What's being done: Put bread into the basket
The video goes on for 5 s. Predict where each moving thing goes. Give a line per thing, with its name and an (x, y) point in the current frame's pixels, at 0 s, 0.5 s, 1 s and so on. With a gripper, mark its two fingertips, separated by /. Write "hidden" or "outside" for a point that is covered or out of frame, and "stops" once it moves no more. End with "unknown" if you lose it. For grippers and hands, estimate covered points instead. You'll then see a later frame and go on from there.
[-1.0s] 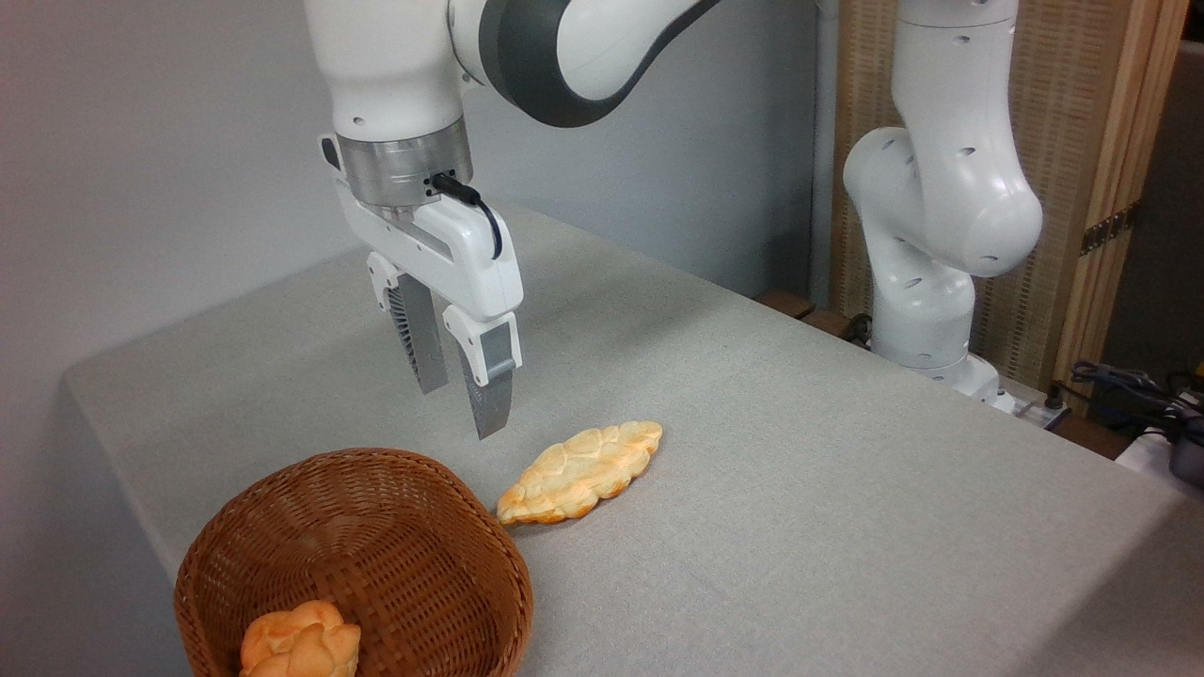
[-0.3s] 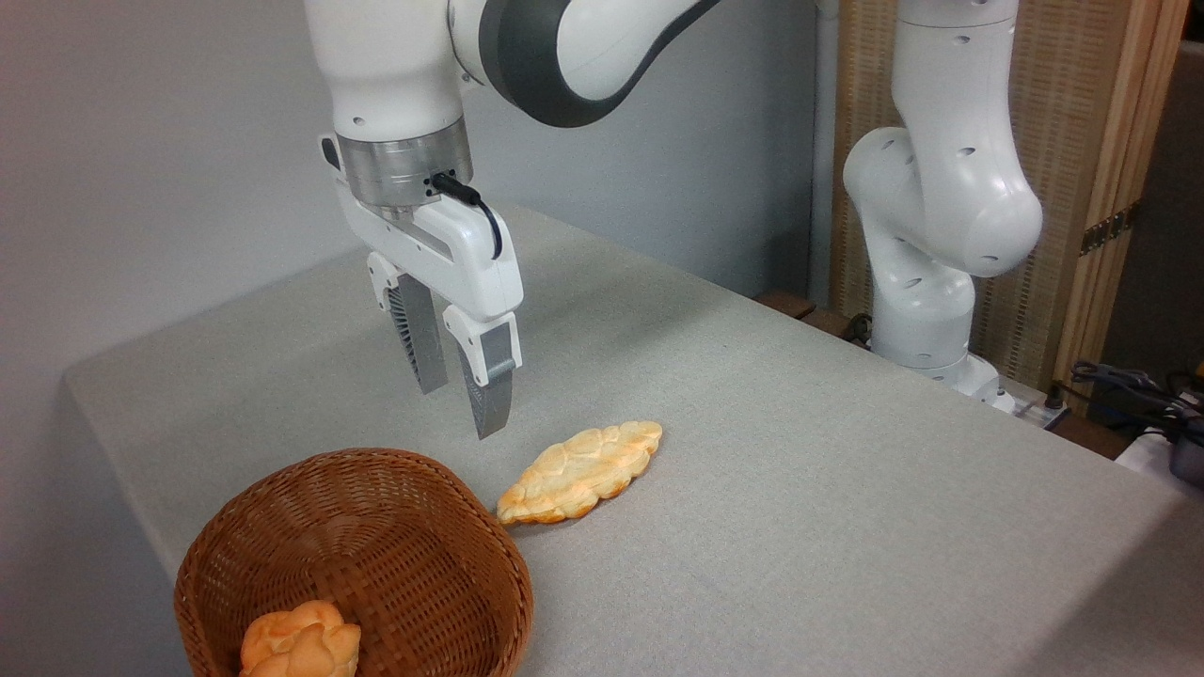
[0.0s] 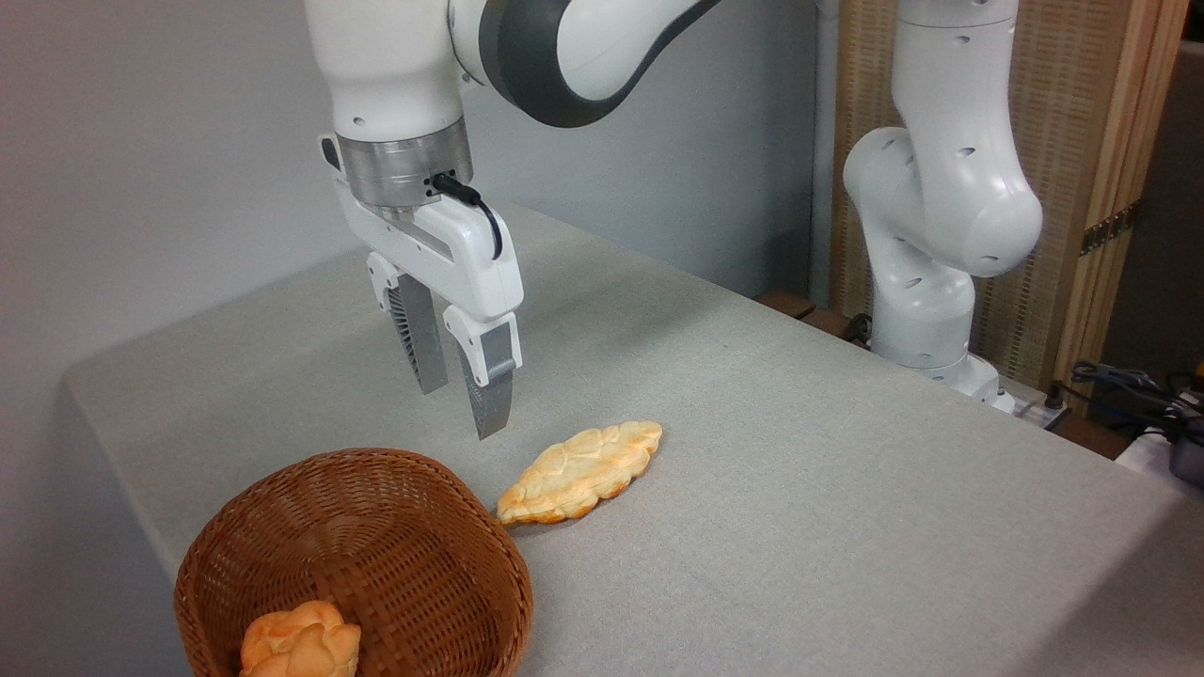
long pale braided bread: (579, 472) (579, 472) (579, 472) (579, 472) (579, 471) (578, 468) (525, 387) (359, 455) (334, 524) (330, 546) (332, 556)
robot gripper: (435, 389)/(491, 433) (467, 412)/(527, 457) (529, 446)/(587, 491) (546, 469)/(600, 508) (546, 470)/(596, 507) (551, 470)/(583, 493) (495, 382)/(530, 410) (333, 442)/(367, 480) (305, 461)/(353, 516) (348, 436)/(404, 488) (409, 401)/(473, 445)

